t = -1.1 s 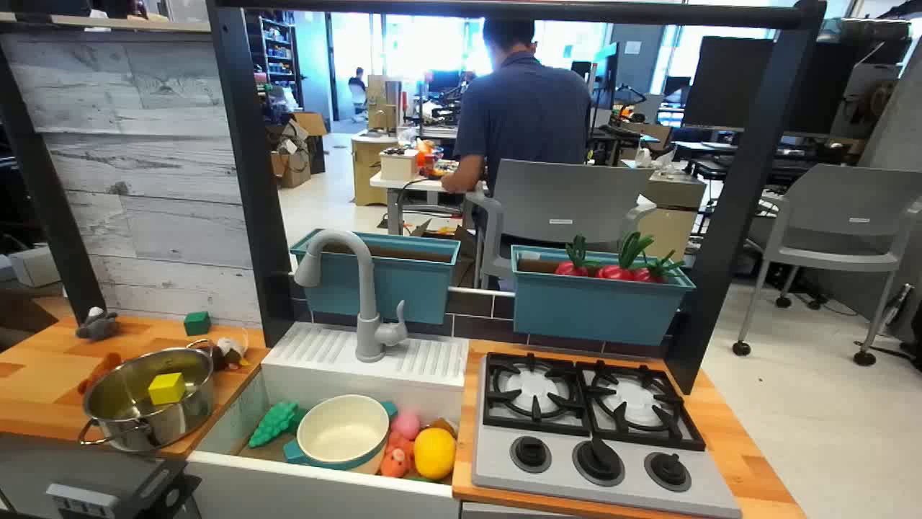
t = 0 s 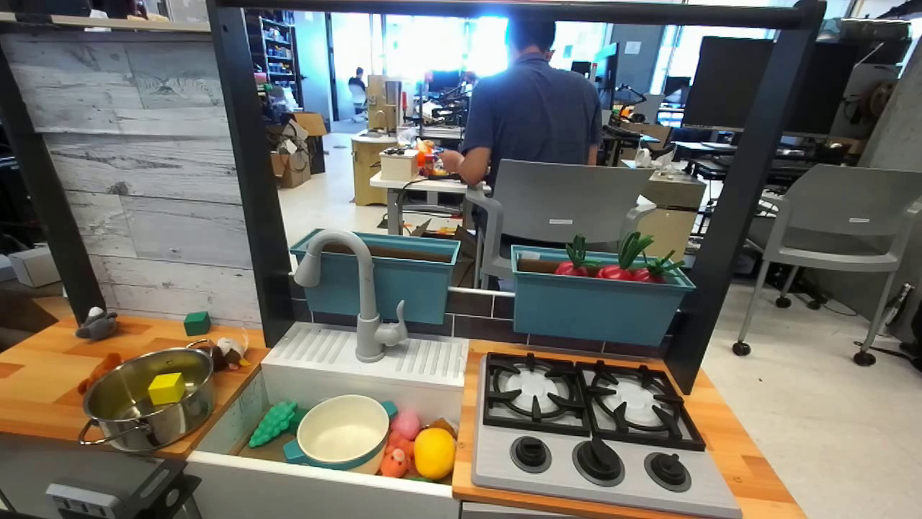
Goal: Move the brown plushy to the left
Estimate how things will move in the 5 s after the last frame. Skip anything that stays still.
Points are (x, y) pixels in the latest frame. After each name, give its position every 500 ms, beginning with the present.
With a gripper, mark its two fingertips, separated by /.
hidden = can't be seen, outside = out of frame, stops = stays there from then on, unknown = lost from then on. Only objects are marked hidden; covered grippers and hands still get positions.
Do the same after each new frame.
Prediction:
gripper: outside (75, 159)/outside (81, 221)/(9, 214) (111, 254)/(43, 254) (132, 304)/(69, 309) (140, 319)/(77, 324) (141, 350)/(78, 357) (125, 359)/(64, 368) (127, 359)/(61, 368) (145, 361)/(82, 374) (139, 369)/(99, 379)

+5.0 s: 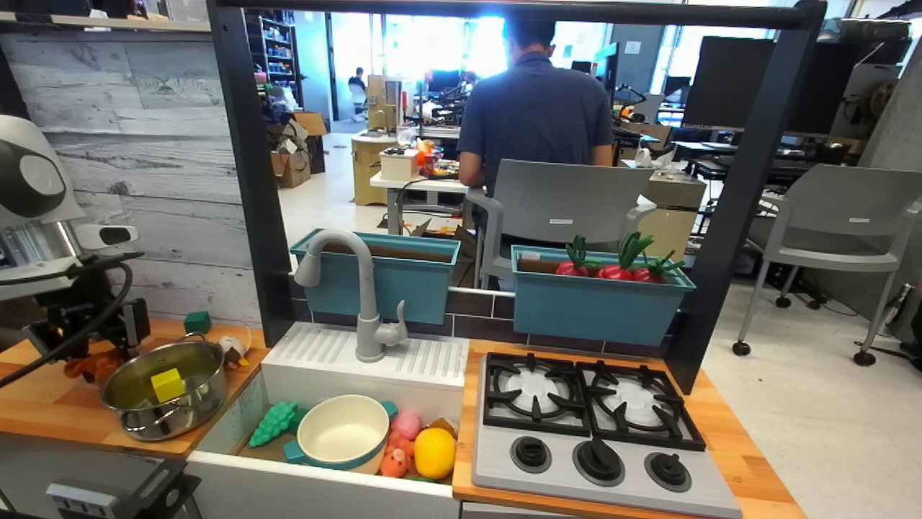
brown plush toy: (97, 365) (98, 344) (75, 307) (36, 316) (9, 318) (2, 308) (3, 308) (12, 314) (13, 316) (22, 341) (3, 372)
gripper: (139, 369)/(99, 379) (123, 359)/(117, 360) (100, 314)/(93, 316) (55, 325)/(46, 327) (8, 338)/outside (9, 314)/outside (9, 310)/outside (31, 317)/outside (32, 316)/outside (38, 313)/outside (48, 306)/outside

